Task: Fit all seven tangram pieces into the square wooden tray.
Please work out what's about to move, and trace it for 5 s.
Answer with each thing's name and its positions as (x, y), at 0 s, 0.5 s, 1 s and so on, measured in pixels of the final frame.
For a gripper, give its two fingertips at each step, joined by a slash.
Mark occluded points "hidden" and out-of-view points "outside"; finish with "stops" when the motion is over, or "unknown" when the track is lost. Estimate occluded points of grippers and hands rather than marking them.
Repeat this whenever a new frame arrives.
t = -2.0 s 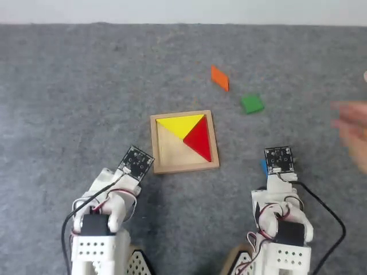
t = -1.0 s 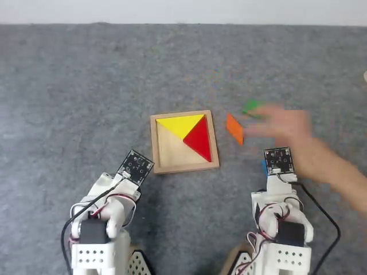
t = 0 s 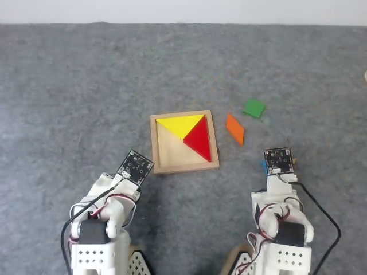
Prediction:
orange parallelogram: (235, 129) (235, 129) (235, 129) (235, 129) hidden hidden (232, 125) (235, 119) (196, 122) (177, 132) (163, 145)
left gripper: (121, 189)/(125, 192) (115, 186)/(120, 188) (109, 182)/(114, 184) (99, 180)/(108, 182) (97, 152)/(114, 153) (99, 146)/(118, 146) (93, 147)/(111, 144) (88, 147)/(106, 144) (85, 147)/(103, 144) (77, 151)/(94, 146) (77, 151)/(94, 146)
right gripper: (270, 189)/(275, 189) (253, 188)/(257, 186) (248, 187)/(252, 184) (237, 169)/(242, 165) (228, 147)/(239, 138) (229, 139)/(242, 128) (230, 134)/(241, 125) (232, 126)/(243, 117) (194, 129)/(205, 121) (176, 139)/(185, 130) (163, 152)/(172, 142)

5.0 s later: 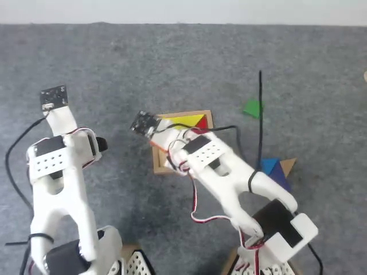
orange parallelogram: (163, 145) (174, 135) (182, 128) (169, 136) hidden (169, 140) hidden hidden (165, 137) stops
right gripper: (163, 152)/(172, 142) (173, 142)/(182, 133) (179, 136)/(189, 126) (171, 141)/(180, 132) (166, 148)/(175, 138) (169, 147)/(178, 137) (165, 150)/(174, 138) (160, 150)/(170, 138) (162, 142)/(174, 130) (159, 146)/(171, 133) (158, 147)/(168, 135)

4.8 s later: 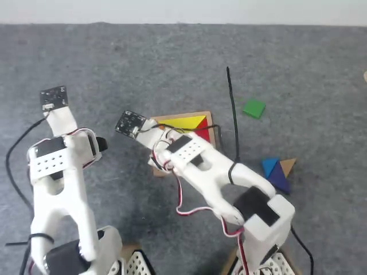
orange parallelogram: (165, 137) hidden (197, 126) hidden (240, 139) hidden hidden (240, 139) hidden hidden (239, 132)
right gripper: (158, 148)/(169, 135) (158, 146)/(167, 135) (195, 132)/(205, 123) (231, 142)/(242, 133) (236, 140)/(249, 130) (229, 146)/(243, 135) (233, 144)/(247, 134) (239, 141)/(252, 131) (226, 148)/(240, 136) (222, 148)/(236, 137) (218, 152)/(232, 140)

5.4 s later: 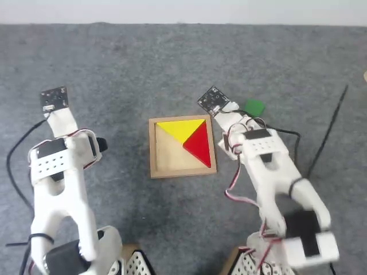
orange parallelogram: hidden hidden hidden (244, 150) (243, 144) (242, 145) (240, 149) (237, 155) hidden hidden hidden
right gripper: (227, 140)/(240, 129) (247, 130)/(261, 121) (236, 139)/(250, 129) (236, 144)/(250, 134) (246, 143)/(260, 135) (234, 140)/(249, 132) (224, 141)/(240, 132) (219, 148)/(233, 138) (216, 160)/(230, 148) (214, 158)/(228, 147) (221, 160)/(235, 149)

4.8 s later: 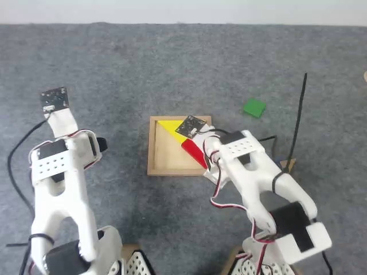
right gripper: (212, 167)/(225, 156) (236, 150)/(251, 140) (236, 147)/(250, 137) (235, 145)/(249, 135) (234, 142)/(248, 133) (239, 138)/(253, 129) (235, 140)/(250, 132) (238, 142)/(253, 133) (243, 142)/(258, 133) (248, 143)/(263, 133) (241, 140)/(255, 131)

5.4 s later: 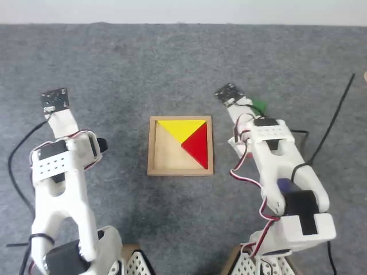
orange parallelogram: (247, 145) (247, 141) (246, 140) (239, 143) (234, 142) hidden (227, 150) (227, 149) (227, 147) hidden hidden
right gripper: (235, 138)/(249, 129) (239, 133)/(254, 125) (239, 132)/(254, 123) (229, 136)/(244, 127) (224, 147)/(237, 136) (222, 159)/(235, 147) (224, 158)/(237, 146) (222, 157)/(235, 145) (221, 148)/(233, 139) (203, 145)/(216, 138) (185, 142)/(198, 137)

